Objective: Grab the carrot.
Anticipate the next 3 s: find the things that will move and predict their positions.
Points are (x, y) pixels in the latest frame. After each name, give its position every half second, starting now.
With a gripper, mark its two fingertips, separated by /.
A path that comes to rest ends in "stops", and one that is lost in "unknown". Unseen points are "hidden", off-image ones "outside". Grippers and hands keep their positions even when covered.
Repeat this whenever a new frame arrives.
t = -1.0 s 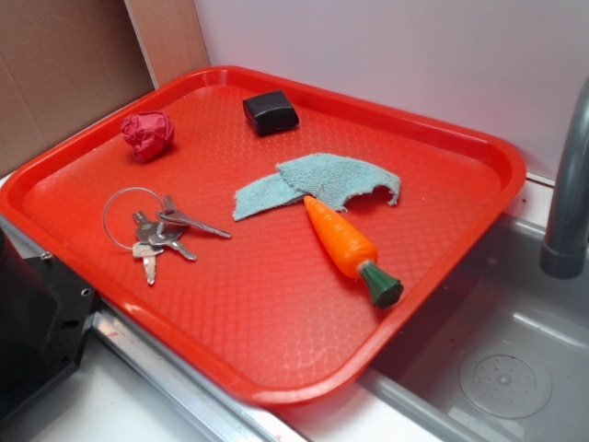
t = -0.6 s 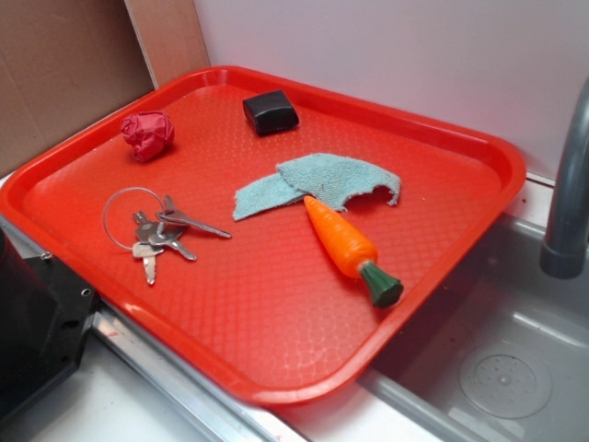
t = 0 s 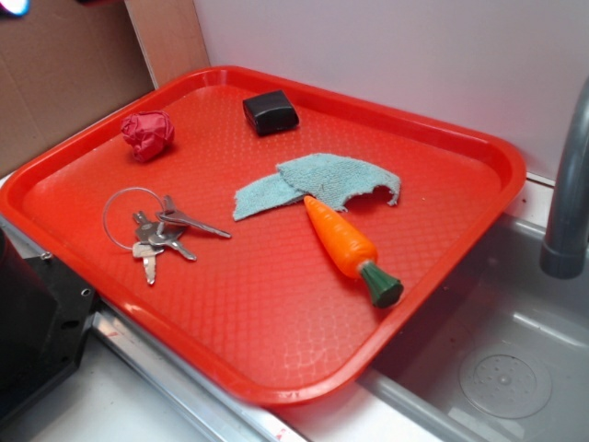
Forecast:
orange toy carrot: (351, 250) (351, 250) (351, 250) (347, 255) (347, 257) (251, 162) (155, 67)
robot's right gripper: (32, 24)/(121, 5) (172, 113)/(266, 71) (262, 214)/(346, 177) (307, 281)/(384, 247) (327, 287)/(384, 262) (268, 197)/(330, 185) (159, 84)/(218, 83)

